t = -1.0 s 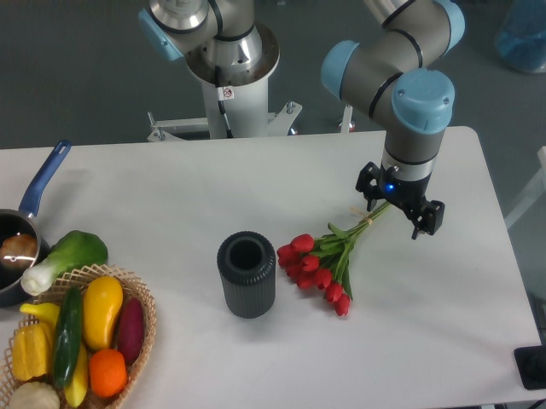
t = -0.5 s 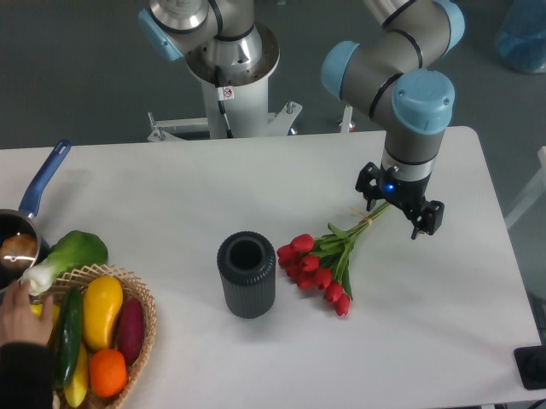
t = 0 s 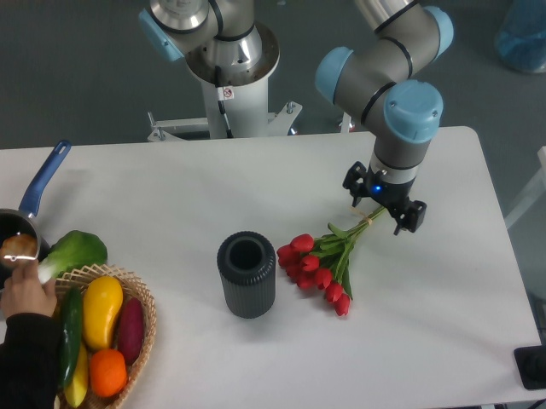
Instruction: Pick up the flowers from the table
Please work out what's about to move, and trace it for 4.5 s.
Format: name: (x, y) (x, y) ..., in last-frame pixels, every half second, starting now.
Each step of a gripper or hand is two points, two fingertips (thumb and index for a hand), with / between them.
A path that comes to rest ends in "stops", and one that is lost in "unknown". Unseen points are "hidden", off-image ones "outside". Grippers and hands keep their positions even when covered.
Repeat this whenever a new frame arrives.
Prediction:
bunch of red tulips: (328, 259) (328, 259) (328, 259) (329, 259) (331, 261) (337, 263) (355, 267) (372, 269) (389, 271) (405, 272)
green and white bok choy: (67, 258) (44, 283) (38, 397) hidden hidden hidden hidden hidden hidden hidden
human hand: (53, 278)/(33, 261) (22, 330)/(7, 324) outside outside outside outside outside outside outside outside
gripper: (397, 229)/(359, 204) (369, 239)/(333, 212) (356, 248)/(322, 220) (354, 256)/(320, 229) (343, 254)/(332, 245) (346, 251)/(342, 248) (370, 254)/(365, 251) (380, 254)/(377, 252) (404, 259)/(399, 257) (418, 253)/(410, 249)

